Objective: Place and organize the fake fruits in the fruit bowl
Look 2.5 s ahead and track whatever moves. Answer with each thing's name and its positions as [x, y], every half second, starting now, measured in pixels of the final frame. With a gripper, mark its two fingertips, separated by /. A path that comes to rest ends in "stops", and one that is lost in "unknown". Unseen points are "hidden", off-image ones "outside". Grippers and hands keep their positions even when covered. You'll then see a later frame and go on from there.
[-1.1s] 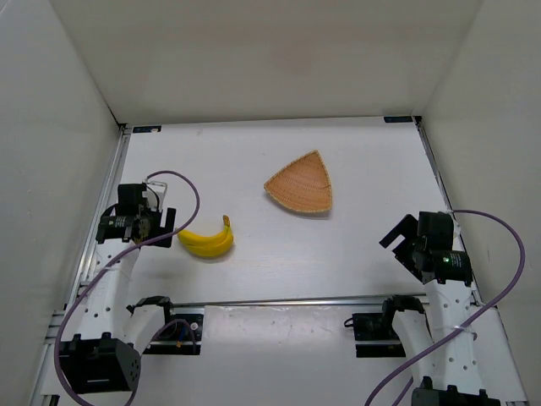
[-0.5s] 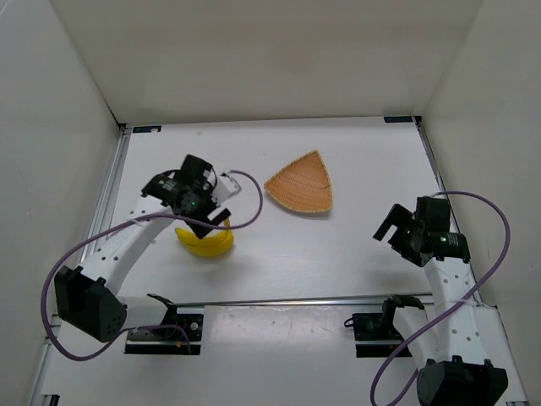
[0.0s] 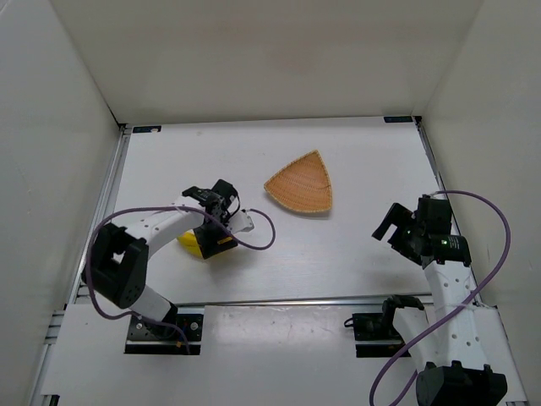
yellow banana bunch: [208, 241] hidden hidden [300, 186] stops
left gripper: [236, 243]/[222, 223] [264, 202]/[253, 189] [303, 170]/[291, 156] [327, 183]/[313, 167] [284, 155]/[261, 138] [190, 178]/[161, 174]
right gripper: [374, 237]/[397, 250] [373, 236]/[396, 249] [373, 231]/[395, 243] [376, 217]/[397, 230] [374, 213]/[395, 227] [366, 222]/[388, 238]

